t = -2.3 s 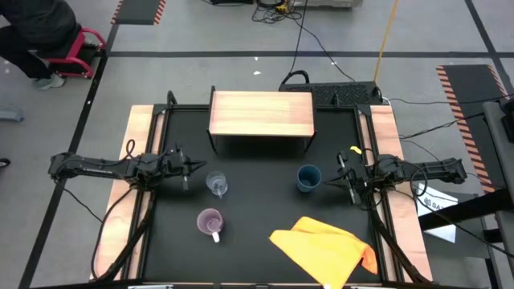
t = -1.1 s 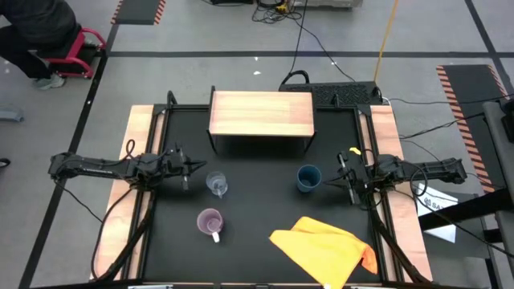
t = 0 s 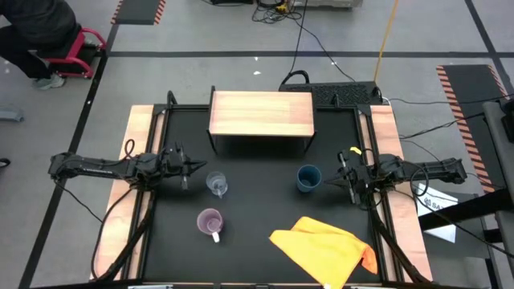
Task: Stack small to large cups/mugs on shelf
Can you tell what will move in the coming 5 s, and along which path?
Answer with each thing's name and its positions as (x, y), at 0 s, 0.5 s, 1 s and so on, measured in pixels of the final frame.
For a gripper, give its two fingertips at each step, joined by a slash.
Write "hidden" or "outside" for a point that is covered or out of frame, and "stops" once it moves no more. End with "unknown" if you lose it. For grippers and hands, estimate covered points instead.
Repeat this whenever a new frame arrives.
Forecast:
left gripper: (206, 163)/(206, 162) (206, 163)/(206, 162) (202, 159)/(202, 157) (203, 158)/(203, 157) (210, 163)/(210, 161) (212, 169)/(212, 167) (212, 172)/(212, 171) (211, 173)/(211, 171) (210, 174)/(210, 172) (212, 177)/(213, 174) (213, 179)/(214, 174)

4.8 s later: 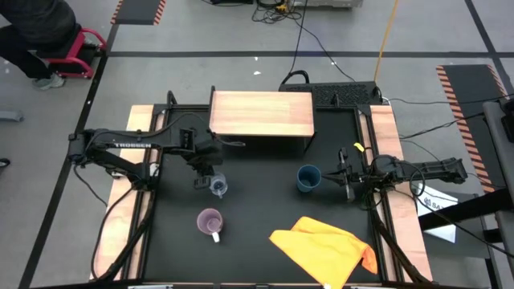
clear plastic mug: (217, 184) (217, 184) (217, 184) (217, 184) (217, 184) (217, 184) (217, 184) (217, 184) (218, 184) (222, 175) (217, 164)
left gripper: (213, 178)/(214, 174) (213, 179)/(215, 173) (215, 183)/(218, 175) (215, 182)/(218, 174) (214, 179)/(217, 171) (214, 180)/(217, 172) (214, 180)/(216, 173) (214, 178)/(216, 174) (215, 177)/(216, 174) (216, 169)/(217, 167) (211, 157)/(212, 155)

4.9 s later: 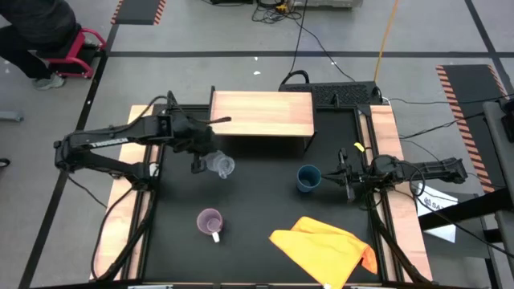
clear plastic mug: (219, 164) (209, 165) (211, 169) (217, 172) (218, 172) (213, 167) (214, 166) (213, 152) (217, 144) (219, 134) (221, 120)
left gripper: (213, 158)/(214, 156) (204, 153)/(205, 151) (206, 158)/(206, 157) (210, 162)/(210, 160) (210, 161)/(210, 160) (204, 157)/(204, 156) (205, 157)/(205, 155) (202, 145)/(202, 143) (206, 136)/(206, 134) (208, 126)/(208, 125) (210, 112)/(210, 110)

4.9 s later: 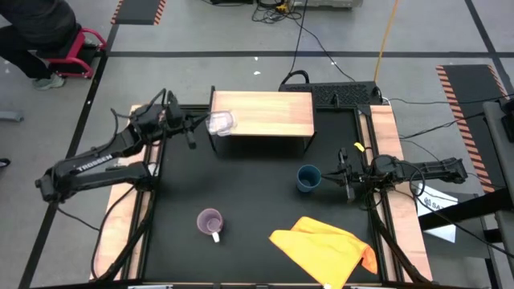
clear plastic mug: (220, 123) (224, 110) (223, 103) (221, 105) (223, 107) (224, 108) (225, 109) (226, 112) (226, 114) (224, 116) (224, 117)
left gripper: (210, 115)/(210, 113) (214, 101)/(214, 100) (215, 94)/(215, 92) (215, 95)/(215, 93) (218, 96)/(218, 94) (220, 96)/(220, 95) (222, 97)/(223, 95) (224, 99)/(225, 97) (225, 101)/(226, 100) (223, 103)/(224, 102) (224, 105)/(225, 104)

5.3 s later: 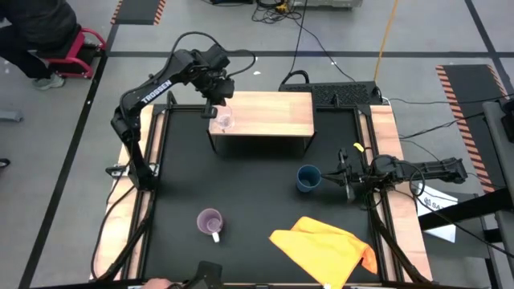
left gripper: (224, 107)/(225, 105) (225, 107)/(226, 105) (226, 107)/(227, 105) (225, 107)/(227, 105) (224, 108)/(228, 104) (222, 109)/(228, 104) (221, 108)/(228, 102) (221, 105)/(227, 100) (220, 102)/(227, 97) (213, 103)/(218, 99) (206, 106)/(211, 102)

